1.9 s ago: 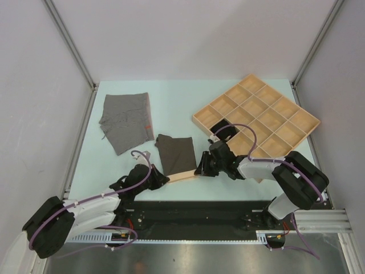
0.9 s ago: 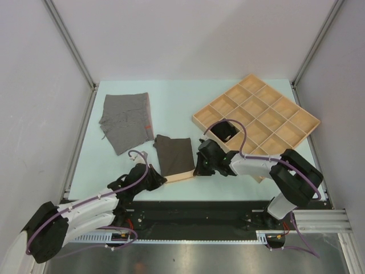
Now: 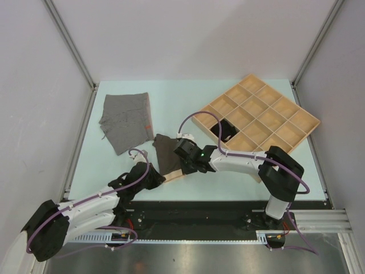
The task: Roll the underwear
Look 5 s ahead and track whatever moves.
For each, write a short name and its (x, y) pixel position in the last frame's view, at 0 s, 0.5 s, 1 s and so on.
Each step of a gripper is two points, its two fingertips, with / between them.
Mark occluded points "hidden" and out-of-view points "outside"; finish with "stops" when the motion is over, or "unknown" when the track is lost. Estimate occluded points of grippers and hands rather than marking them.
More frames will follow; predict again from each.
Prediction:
dark brown underwear with beige waistband: (171, 156) (168, 157) (165, 158) stops
robot's left gripper: (164, 179)/(164, 179) (164, 178)/(164, 178) (163, 178)/(163, 178) (160, 179)/(162, 178) (151, 179)/(160, 174) (148, 175)/(158, 170) (151, 171)/(160, 165) (156, 168)/(162, 164) (160, 168)/(160, 168) stops
robot's right gripper: (184, 170)/(184, 170) (172, 174)/(172, 174) (165, 176)/(165, 176) (163, 178)/(163, 178) (163, 177)/(163, 177) (163, 177)/(163, 177) (162, 177)/(162, 177) (162, 177)/(162, 177) (161, 181)/(171, 177) (172, 168)/(179, 166) (171, 175)/(176, 175)

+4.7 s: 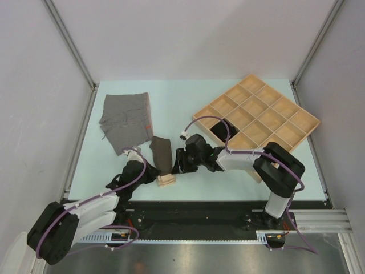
dark brown underwear with beige waistband: (163, 160) (166, 160) (169, 159) (171, 160) (173, 161) (173, 161) (173, 161) (172, 160) (172, 160) (171, 160) (172, 163)
robot's left gripper: (160, 170)/(160, 170) (161, 169)/(161, 169) (166, 168)/(166, 168) (162, 172)/(168, 170) (164, 174)/(165, 174) (165, 175)/(165, 175) (165, 175)/(165, 175) (159, 178)/(164, 177) (160, 178)/(166, 176) (163, 177)/(165, 177) (165, 180)/(165, 180)
robot's right gripper: (172, 172)/(179, 172) (172, 176)/(175, 176) (175, 179)/(175, 179) (180, 181)/(180, 181) (178, 180)/(181, 180) (176, 181)/(181, 181) (171, 181)/(176, 180) (171, 181)/(176, 180) (171, 181)/(176, 180) (170, 181)/(176, 180) (176, 176)/(186, 171)

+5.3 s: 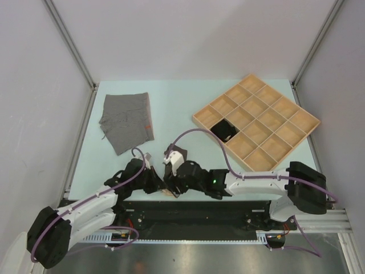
dark brown underwear with beige waistband: (175, 170) (174, 172) (174, 174) (174, 175) (175, 170) (175, 166) (174, 166) (175, 164) stops
robot's left gripper: (167, 186)/(167, 186) (165, 191)/(165, 191) (165, 192)/(165, 192) (166, 192)/(166, 192) (157, 187)/(166, 180) (149, 175)/(159, 170) (155, 175)/(163, 174) (159, 175)/(165, 174) (161, 170)/(166, 169) stops
robot's right gripper: (167, 187)/(176, 177) (164, 203)/(170, 190) (165, 207)/(171, 194) (170, 195)/(171, 194) (170, 185)/(170, 185) (170, 182)/(171, 182) (170, 177)/(170, 177) (170, 177)/(171, 177) (171, 170)/(182, 162) (169, 186)/(177, 171) (170, 183)/(175, 172)

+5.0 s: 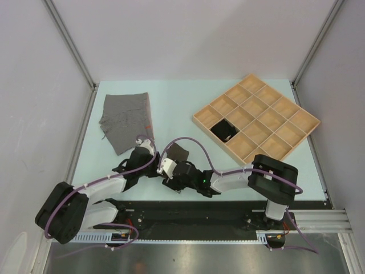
robot's left gripper: (163, 170)/(168, 169) (157, 171)/(169, 169) (146, 168)/(160, 164) (144, 165)/(159, 161) (150, 169)/(163, 167) (151, 171)/(163, 170) (154, 173)/(165, 172) (163, 168)/(165, 168) (164, 166)/(166, 166) stops
robot's right gripper: (170, 184)/(175, 172) (172, 175)/(172, 175) (167, 181)/(167, 181) (168, 180)/(168, 180) (169, 177)/(169, 177) (173, 171)/(173, 171) (175, 169)/(175, 169) (174, 169)/(176, 168) (181, 161)/(189, 156) (171, 175)/(177, 166) (170, 174)/(177, 165)

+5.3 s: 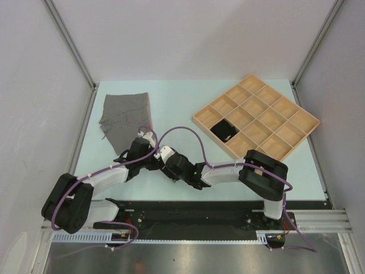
dark brown underwear with beige waistband: (174, 163) (173, 161) (172, 160) (173, 159) (175, 159) (177, 158) (178, 158) (178, 158) (178, 158) (179, 155) (183, 147)
robot's left gripper: (165, 164)/(167, 163) (154, 163)/(166, 161) (150, 161)/(162, 159) (155, 164)/(167, 161) (161, 161)/(171, 159) (170, 156)/(172, 155) (171, 155)/(173, 155) (172, 155)/(173, 155) (171, 155)/(173, 155) (170, 155)/(173, 155) (154, 139)/(170, 136)
robot's right gripper: (170, 172)/(177, 164) (173, 167)/(174, 166) (172, 167)/(174, 166) (173, 165)/(174, 165) (174, 164)/(175, 163) (173, 164)/(178, 162) (178, 163)/(188, 158) (179, 158)/(188, 155) (175, 160)/(183, 158) (178, 160)/(178, 160) (188, 147)/(188, 147)

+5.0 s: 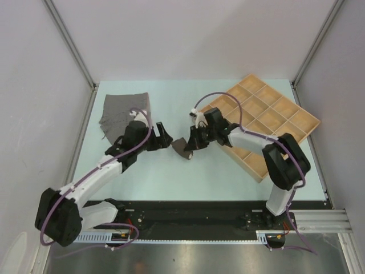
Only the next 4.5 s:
dark brown underwear with beige waistband: (182, 148) (197, 129) (208, 118) (208, 118) (208, 118) (208, 118) hidden hidden hidden hidden
grey underwear with orange tag: (127, 122) (127, 122) (127, 122) (127, 122) (127, 122) (127, 122) (127, 122) (127, 122) (130, 124) (146, 135)
robot's left gripper: (156, 141)/(171, 139) (134, 119)/(153, 117) (128, 124)/(147, 122) (128, 124)/(148, 122) (129, 124)/(148, 122) (129, 125)/(148, 123) (135, 134)/(153, 133) (143, 131)/(159, 129) (151, 134)/(166, 131) (169, 155)/(185, 156)
robot's right gripper: (187, 149)/(187, 149) (204, 116)/(204, 116) (211, 115)/(212, 115) (212, 118)/(212, 118) (209, 120)/(214, 117) (206, 116)/(219, 109) (200, 109)/(215, 102) (188, 133)/(201, 127) (189, 133)/(202, 126) (186, 138)/(199, 132)

